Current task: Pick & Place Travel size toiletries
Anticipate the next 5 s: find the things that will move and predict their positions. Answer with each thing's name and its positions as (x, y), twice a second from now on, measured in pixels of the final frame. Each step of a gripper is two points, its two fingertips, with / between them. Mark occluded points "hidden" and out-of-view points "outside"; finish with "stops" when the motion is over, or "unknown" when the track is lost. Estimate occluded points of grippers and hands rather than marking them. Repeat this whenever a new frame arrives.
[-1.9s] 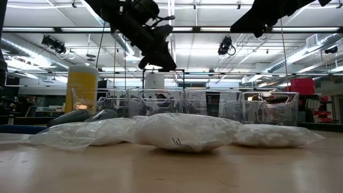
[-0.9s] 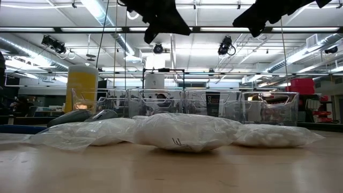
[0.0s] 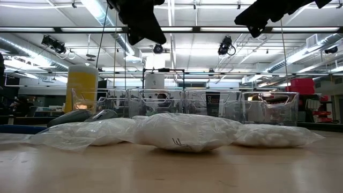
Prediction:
robot's left gripper: (163, 41)/(163, 41) (138, 30)/(138, 30) (117, 42)/(117, 41) (88, 71)/(88, 71) (68, 77)/(68, 77) (68, 88)/(70, 86) (59, 97)/(68, 94) (65, 97)/(82, 92) (66, 103)/(83, 101) (64, 118)/(81, 119) (61, 120)/(78, 122)
robot's right gripper: (237, 21)/(236, 23) (237, 24)/(236, 26) (236, 25)/(235, 26) (235, 25)/(235, 26) (234, 27)/(234, 29) (232, 30)/(231, 31) stops

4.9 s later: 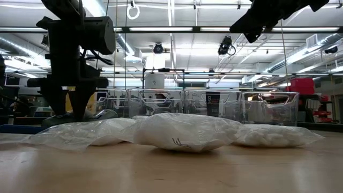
dark gray toiletry bottle: (68, 119) (68, 119) (68, 119) (76, 103) (101, 81) (135, 49) (144, 44) (149, 45) (151, 46) (158, 62) (159, 71)
robot's left gripper: (63, 119)/(79, 121) (63, 120)/(77, 122) (62, 121)/(77, 122) (73, 104)/(87, 103) (93, 89)/(106, 85) (136, 48)/(146, 40) (142, 48)/(151, 40) (145, 48)/(154, 42) (148, 49)/(156, 42) (154, 65)/(163, 59) (157, 77)/(166, 71)
robot's right gripper: (232, 30)/(231, 31) (232, 30)/(231, 31) (232, 30)/(231, 31) (232, 30)/(231, 31) (232, 30)/(231, 31) (232, 30)/(231, 31) (233, 18)/(233, 18) (238, 15)/(238, 15) stops

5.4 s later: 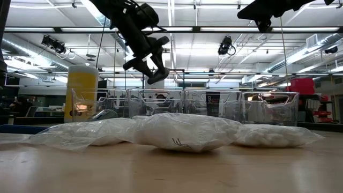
dark gray toiletry bottle: (159, 76) (155, 80) (152, 88) (154, 94) (151, 104) (146, 116) stops
robot's left gripper: (154, 79)/(163, 73) (149, 81)/(159, 76) (150, 90)/(160, 86) (149, 97)/(159, 93) (148, 97)/(160, 93) (148, 97)/(160, 93) (151, 96)/(157, 94) (154, 93)/(157, 92) (153, 76)/(154, 76) (158, 64)/(158, 63) (152, 56)/(152, 56)

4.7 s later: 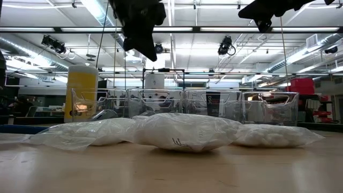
robot's left gripper: (155, 60)/(155, 59) (149, 54)/(149, 54) (130, 56)/(130, 56) (121, 61)/(119, 60) (106, 69)/(106, 69) (93, 91)/(91, 90) (102, 91)/(98, 91) (107, 92)/(86, 91) (108, 94)/(82, 94) (114, 103)/(89, 104) (117, 106)/(93, 107)

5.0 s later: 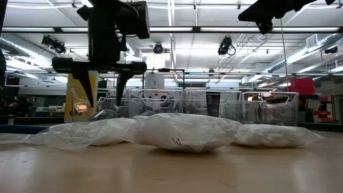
gray labeled toiletry bottle: (101, 117) (97, 117) (94, 117) (92, 117) (91, 117) (91, 117) (91, 117) (97, 111) (111, 98) (140, 75) (163, 57)
robot's left gripper: (117, 106)/(93, 107) (109, 115)/(83, 116) (108, 115)/(82, 115) (103, 125)/(77, 125) (103, 125)/(78, 125) (102, 125)/(79, 125) (102, 125)/(79, 125) (108, 116)/(85, 116) (117, 107)/(94, 108) (151, 79)/(133, 80) (169, 59)/(157, 60)

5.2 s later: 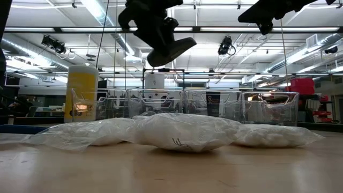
gray labeled toiletry bottle: (171, 52) (173, 53) (166, 61) (159, 70) (160, 80) (161, 85) (161, 92) (160, 95) (160, 103) (162, 114) (162, 117)
robot's left gripper: (175, 54)/(167, 55) (176, 55)/(171, 56) (166, 66)/(164, 67) (159, 71)/(159, 72) (160, 81)/(160, 81) (163, 87)/(163, 87) (163, 96)/(163, 97) (161, 97)/(160, 98) (161, 97)/(160, 98) (159, 98)/(158, 98) (157, 96)/(156, 96)

